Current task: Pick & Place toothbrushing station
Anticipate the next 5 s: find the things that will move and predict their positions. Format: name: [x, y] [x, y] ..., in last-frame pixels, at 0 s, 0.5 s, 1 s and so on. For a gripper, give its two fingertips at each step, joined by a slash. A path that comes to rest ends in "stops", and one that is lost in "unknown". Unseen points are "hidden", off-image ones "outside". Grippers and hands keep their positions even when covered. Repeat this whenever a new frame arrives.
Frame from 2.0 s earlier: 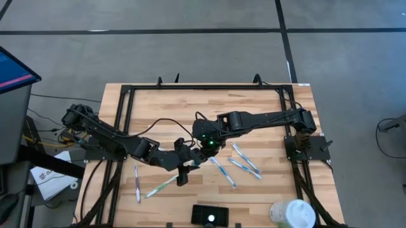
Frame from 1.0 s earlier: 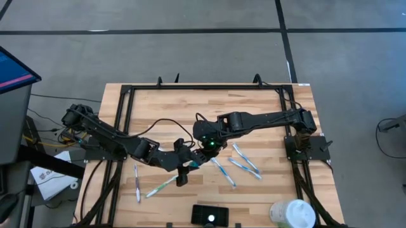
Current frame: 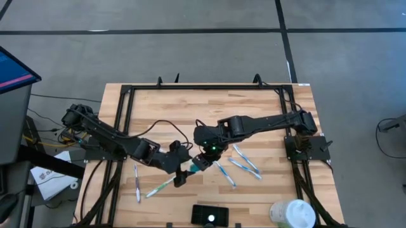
teal toothpaste tube: [193, 168] [200, 181] [207, 195] [214, 205] [214, 208] [219, 208] [223, 213] [221, 213] hidden hidden hidden
white-capped tube: [211, 218] [211, 218] [211, 218] [211, 218] [211, 218] [211, 218] [219, 225] stops
robot's left gripper: [192, 157]/[195, 171] [190, 165]/[192, 179] [180, 173]/[184, 187] [172, 184]/[178, 195] [182, 211]/[185, 218] [188, 220]/[188, 220] [197, 227]/[197, 227] [191, 224]/[191, 224] [185, 210]/[185, 210] stops
robot's right gripper: [202, 169]/[205, 167] [204, 175]/[207, 172] [212, 191]/[215, 188] [225, 207]/[227, 203] [227, 212]/[229, 208] [229, 210]/[231, 206] [232, 217]/[235, 213] [230, 218]/[233, 214] [224, 220]/[227, 217] [225, 214]/[228, 211] [224, 214]/[227, 211]

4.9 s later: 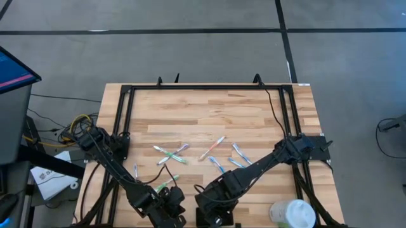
teal toothpaste tube: hidden hidden hidden hidden [222, 214] [220, 214] [217, 216] stops
robot's right gripper: [224, 214]/[227, 211] [223, 215]/[226, 212] [222, 216]/[225, 213] [222, 217]/[225, 213] [219, 215]/[223, 212] [220, 218]/[224, 216] [216, 218]/[221, 216] [212, 219]/[216, 217] stops

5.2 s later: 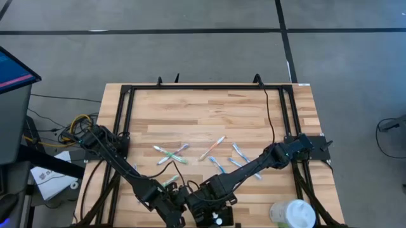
robot's left gripper: [186, 210]/[186, 210] [185, 210]/[185, 210] [185, 210]/[185, 210] [185, 210]/[185, 210] [185, 211]/[185, 211] [185, 211]/[185, 211] [185, 211]/[185, 211] [184, 210]/[184, 210] [188, 201]/[188, 201] [189, 193]/[189, 193] [194, 185]/[194, 185]
robot's right gripper: [213, 217]/[218, 215] [213, 217]/[218, 214] [212, 217]/[218, 214] [210, 217]/[218, 214] [209, 219]/[216, 215] [209, 219]/[218, 214] [209, 214]/[219, 209] [212, 201]/[219, 197] [213, 176]/[214, 175] [217, 158]/[217, 158] [220, 157]/[220, 157]

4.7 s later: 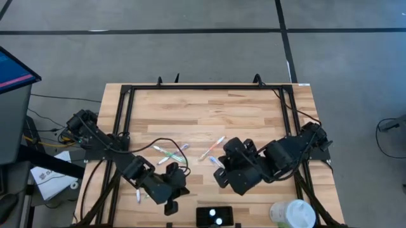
robot's left gripper: [190, 192]/[190, 192] [197, 177]/[197, 177] [202, 162]/[202, 162] [205, 153]/[205, 153] [206, 147]/[206, 147] [206, 146]/[206, 146] stops
robot's right gripper: [219, 157]/[219, 157] [220, 155]/[220, 155] [220, 164]/[220, 164] [223, 182]/[223, 182] [235, 162]/[235, 162] [240, 151]/[240, 151] [237, 152]/[242, 148] [236, 151]/[241, 146] [239, 155]/[244, 150] [237, 159]/[240, 154] [241, 155]/[241, 155]

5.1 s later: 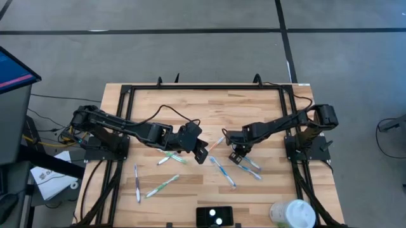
blue and white toothbrush: [246, 158] [239, 151] [241, 164] [242, 178] [239, 193] [232, 211] [232, 224] stops
robot's left gripper: [208, 144]/[208, 144] [208, 143]/[208, 143] [207, 141]/[207, 141] [207, 149]/[207, 149] [211, 183]/[211, 183] [204, 191]/[204, 191] [204, 190]/[204, 190] [204, 190]/[204, 190] [205, 187]/[205, 187] [207, 183]/[207, 183] [207, 184]/[207, 184]
robot's right gripper: [241, 155]/[241, 154] [232, 146]/[232, 146] [228, 145]/[228, 145] [240, 173]/[240, 173] [234, 197]/[234, 196] [229, 217]/[229, 217] outside outside stops

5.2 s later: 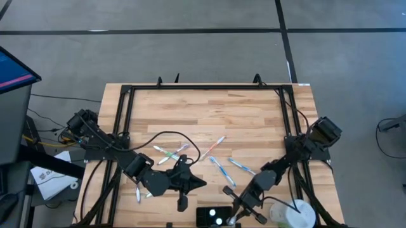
blue and white toothbrush: [232, 221] [233, 214] [232, 214] [231, 214] [230, 214] [229, 213] [227, 212] stops
robot's right gripper: [229, 225]/[229, 225] [231, 217]/[231, 217] [229, 218]/[229, 218] [228, 218]/[228, 218] [228, 218]/[228, 218] [227, 217]/[227, 217] [226, 216]/[224, 214] [225, 215]/[223, 213] [223, 212]/[218, 206] [225, 214]/[217, 205] [226, 217]/[218, 208]

